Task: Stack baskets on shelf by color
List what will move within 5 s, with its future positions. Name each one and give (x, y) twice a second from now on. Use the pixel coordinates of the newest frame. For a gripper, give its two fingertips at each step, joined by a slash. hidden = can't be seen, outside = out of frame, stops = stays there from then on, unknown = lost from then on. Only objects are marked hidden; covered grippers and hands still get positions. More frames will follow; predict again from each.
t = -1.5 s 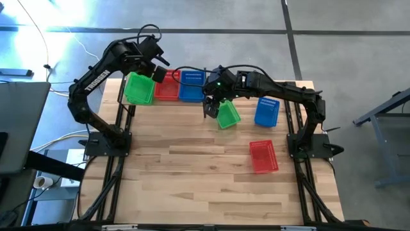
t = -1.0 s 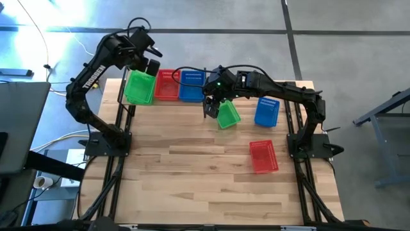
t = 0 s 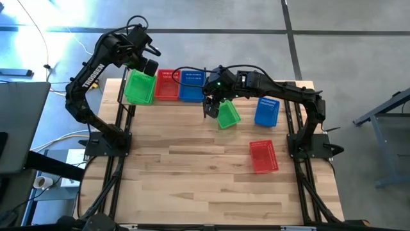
robot's left gripper: (136, 63)/(140, 65) (139, 65)/(146, 67) (144, 66)/(147, 71) (146, 66)/(148, 72) (148, 68)/(149, 73) (149, 68)/(149, 74) (149, 68)/(150, 74) (149, 72)/(149, 77) stops

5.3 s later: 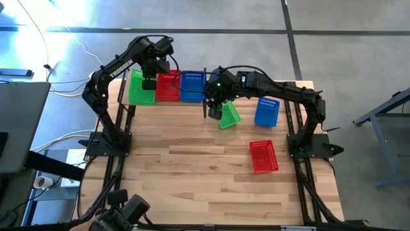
robot's left gripper: (150, 75)/(150, 75) (149, 71)/(149, 71) (153, 71)/(153, 71) (153, 70)/(154, 71) (153, 70)/(153, 71) (151, 68)/(151, 69) (150, 65)/(150, 70) (150, 65)/(150, 68) (147, 65)/(148, 69) (146, 64)/(146, 69) (148, 69)/(148, 69)

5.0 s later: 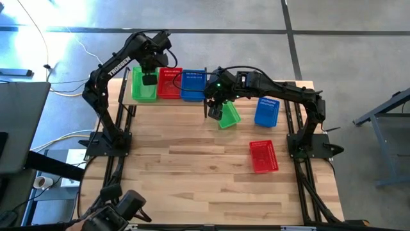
robot's left gripper: (148, 69)/(148, 69) (147, 69)/(147, 69) (148, 62)/(148, 62) (149, 66)/(149, 66) (148, 69)/(148, 69) (150, 71)/(150, 71) (147, 67)/(148, 70) (146, 60)/(146, 65) (145, 60)/(147, 65) (148, 72)/(151, 76) (140, 84)/(144, 88)
robot's right gripper: (205, 104)/(207, 98) (205, 104)/(207, 98) (205, 104)/(207, 98) (205, 104)/(207, 98) (205, 105)/(207, 99) (205, 105)/(207, 99) (205, 105)/(207, 99) (204, 104)/(205, 98) (202, 103)/(204, 97) (190, 93)/(192, 87) (178, 81)/(180, 75)

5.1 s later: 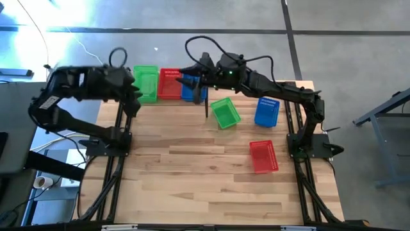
robot's left gripper: (139, 90)/(142, 94) (138, 105)/(140, 109) (130, 103)/(132, 107) (129, 101)/(131, 105) (137, 95)/(140, 99) (142, 83)/(146, 86) (148, 69)/(153, 71) (139, 59)/(148, 61) (155, 71)/(162, 72) (156, 73)/(163, 74) (153, 74)/(158, 75)
robot's right gripper: (176, 78)/(178, 71) (170, 67)/(172, 61) (161, 84)/(162, 77) (167, 100)/(169, 93) (175, 92)/(178, 86) (182, 79)/(185, 73) (191, 66)/(195, 60) (196, 65)/(198, 59) stops

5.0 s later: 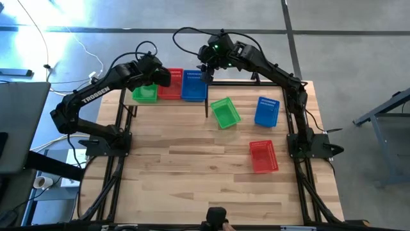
robot's left gripper: (153, 74)/(158, 75) (154, 73)/(154, 73) (154, 70)/(155, 70) (152, 69)/(152, 69) (152, 76)/(153, 76) (153, 77)/(156, 78) (149, 73)/(154, 75) (138, 81)/(142, 83) (135, 78)/(139, 79) (138, 82)/(142, 85) (137, 82)/(141, 84)
robot's right gripper: (198, 67)/(200, 61) (198, 67)/(200, 61) (198, 67)/(199, 61) (198, 67)/(200, 61) (198, 67)/(200, 61) (198, 67)/(200, 61) (198, 67)/(200, 61) (195, 70)/(198, 64) (193, 75)/(195, 69) stops

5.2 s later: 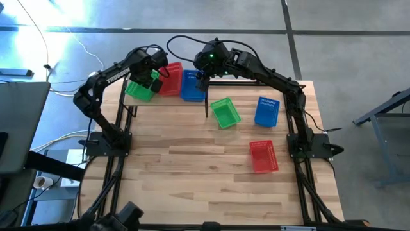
robot's left gripper: (137, 82)/(141, 84) (137, 82)/(141, 84) (138, 83)/(140, 84) (137, 82)/(138, 83) (147, 83)/(148, 83) (154, 84)/(154, 84) (155, 84)/(155, 84) (155, 83)/(155, 83) (153, 80)/(153, 80) (154, 77)/(154, 78) (162, 75)/(163, 75)

